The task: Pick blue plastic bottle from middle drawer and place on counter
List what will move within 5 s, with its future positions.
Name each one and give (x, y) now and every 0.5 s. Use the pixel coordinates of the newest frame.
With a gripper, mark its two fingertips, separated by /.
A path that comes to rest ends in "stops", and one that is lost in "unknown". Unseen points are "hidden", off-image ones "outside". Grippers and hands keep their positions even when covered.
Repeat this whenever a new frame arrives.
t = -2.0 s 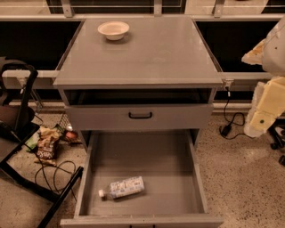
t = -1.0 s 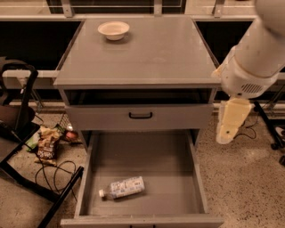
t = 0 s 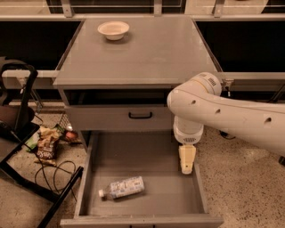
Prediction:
robot gripper with yellow fingers: (187, 172)/(182, 128) (178, 175)/(173, 132) (161, 181)/(158, 143) (156, 183)/(152, 147) (152, 183)/(147, 149) (141, 189)/(136, 156) (134, 198)/(131, 165) (131, 201)/(128, 170) (128, 199)/(125, 171) (125, 190)/(124, 179) (123, 181)/(122, 178)

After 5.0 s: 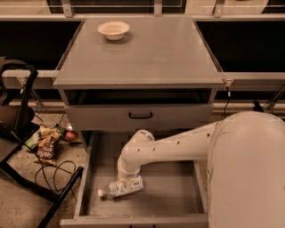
clear plastic bottle with blue label: (122, 187) (122, 186) (122, 186) (122, 186) (122, 187) (122, 187) (122, 187) (131, 180) (140, 158) (151, 127) (167, 94)
robot gripper with yellow fingers: (123, 181)/(122, 178) (124, 185)/(122, 176) (124, 198)/(120, 165) (126, 199)/(121, 165) (126, 201)/(121, 169) (125, 201)/(122, 175) (124, 197)/(122, 181) (134, 190)/(131, 174) (143, 168)/(139, 151) (155, 138)/(148, 119) (171, 106)/(162, 84)

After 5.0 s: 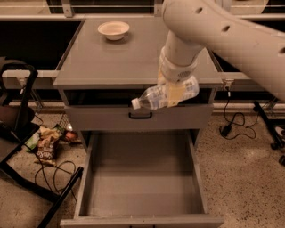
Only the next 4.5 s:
clear plastic bottle with blue label: (167, 94) (173, 68) (166, 48) (147, 47) (140, 54) (139, 54) (138, 53) (139, 46) (138, 40) (137, 36)
robot gripper with yellow fingers: (171, 106)/(162, 84) (177, 81)/(168, 57) (170, 59)/(162, 37) (151, 58)/(145, 37) (144, 63)/(138, 45) (143, 64)/(137, 45) (142, 63)/(137, 44) (147, 73)/(133, 25) (148, 71)/(134, 20) (148, 69)/(134, 17)

